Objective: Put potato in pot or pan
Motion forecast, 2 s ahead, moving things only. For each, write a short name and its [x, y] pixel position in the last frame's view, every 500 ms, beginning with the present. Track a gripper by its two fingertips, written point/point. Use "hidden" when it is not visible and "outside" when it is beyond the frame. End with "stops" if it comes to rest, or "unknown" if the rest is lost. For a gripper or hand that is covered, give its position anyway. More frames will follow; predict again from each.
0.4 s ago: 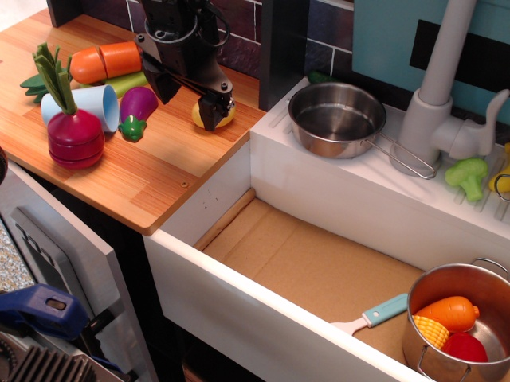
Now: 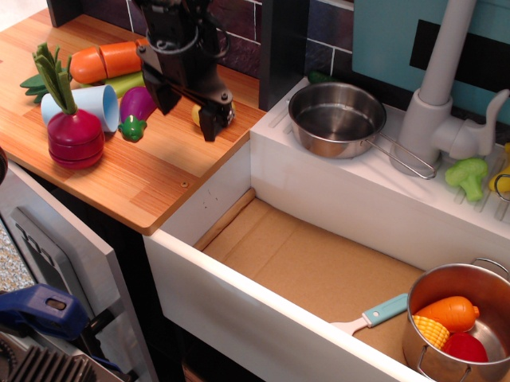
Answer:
yellow potato: [213, 112] [213, 112] [213, 112] [217, 103] [220, 97]
black robot gripper: [165, 115]/[209, 142] [182, 102]/[221, 128] [191, 117]/[229, 141] [197, 107]/[233, 129] [201, 100]/[236, 123]

